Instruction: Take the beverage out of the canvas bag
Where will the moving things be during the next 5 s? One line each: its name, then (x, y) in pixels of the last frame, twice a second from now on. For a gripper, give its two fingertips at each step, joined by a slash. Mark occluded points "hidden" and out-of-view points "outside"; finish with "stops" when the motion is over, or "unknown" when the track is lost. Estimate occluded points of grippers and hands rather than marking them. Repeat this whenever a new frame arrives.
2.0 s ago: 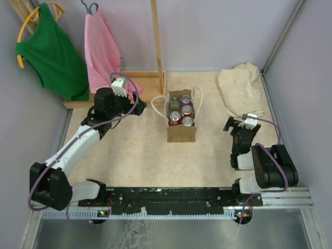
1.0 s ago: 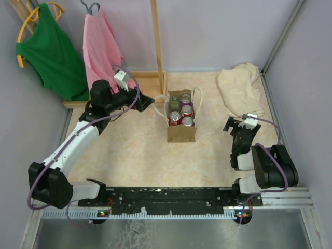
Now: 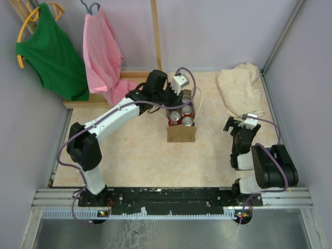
robot's left gripper: (182, 103)/(184, 106) (180, 118)/(183, 122) (181, 127)/(183, 132) (181, 118)/(188, 133) (186, 116)/(193, 129) (184, 117)/(192, 128) stops

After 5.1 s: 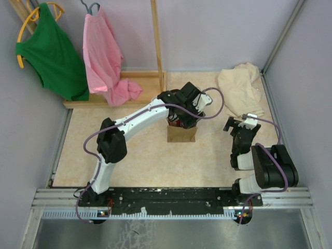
robot's left gripper: (184, 115)/(191, 125) (183, 110)/(190, 121) (180, 98)/(188, 109) (165, 78)/(176, 89) (131, 71)/(144, 78) (135, 98)/(147, 102) (141, 109)/(152, 112) (142, 109)/(153, 112) (141, 107)/(156, 112) (138, 76)/(154, 83) (177, 89)/(187, 104)

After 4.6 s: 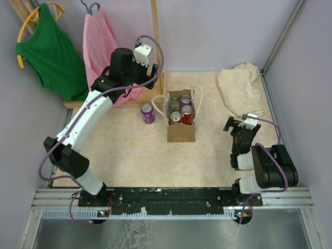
red cola can: (175, 121) (175, 121) (175, 121) (175, 121) (175, 121) (175, 121) (175, 121) (175, 118) (175, 110) (175, 104) hidden
robot's left gripper: (142, 70)/(158, 79) (176, 96)/(186, 110) (174, 103)/(185, 116) (170, 109)/(182, 121) (169, 114)/(181, 125) (172, 117)/(181, 126) (172, 117)/(181, 126) (172, 109)/(181, 119) (172, 104)/(181, 114) (174, 94)/(183, 104) (162, 79)/(174, 89)

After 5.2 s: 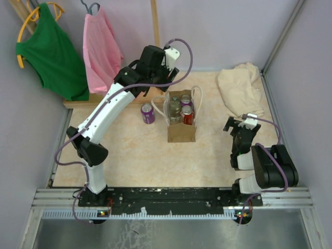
robot's left gripper: (155, 73)/(168, 82) (123, 81)/(136, 86) (121, 108)/(133, 111) (123, 110)/(136, 111) (121, 109)/(137, 111) (121, 97)/(138, 99) (147, 76)/(163, 88) (175, 90)/(186, 103) (182, 96)/(191, 107) (181, 98)/(191, 110) (185, 102)/(194, 115)

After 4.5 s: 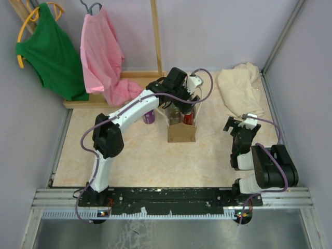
red cola can: (187, 115) (187, 115) (187, 115) (187, 115) (189, 115) (189, 115) (189, 115) (187, 114) (185, 105) (182, 106) (182, 106)
robot's left gripper: (181, 98)/(191, 111) (184, 102)/(194, 115) (185, 105)/(194, 118) (184, 108)/(193, 121) (184, 109)/(192, 120) (184, 110)/(191, 120) (184, 110)/(191, 120) (181, 105)/(189, 115) (177, 94)/(187, 105) (176, 96)/(185, 107) (177, 97)/(186, 108)

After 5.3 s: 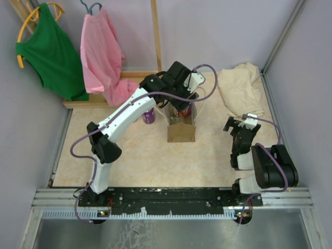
red cola can: (182, 106) hidden (142, 88) (133, 95) (140, 109) (146, 125) (147, 128) stops
robot's left gripper: (176, 96)/(185, 108) (164, 85)/(175, 96) (135, 79)/(148, 88) (123, 87)/(137, 93) (133, 112)/(145, 117) (140, 118)/(152, 123) (144, 121)/(155, 127) (142, 122)/(153, 128) (140, 121)/(155, 128) (138, 91)/(157, 100) (161, 80)/(176, 92)

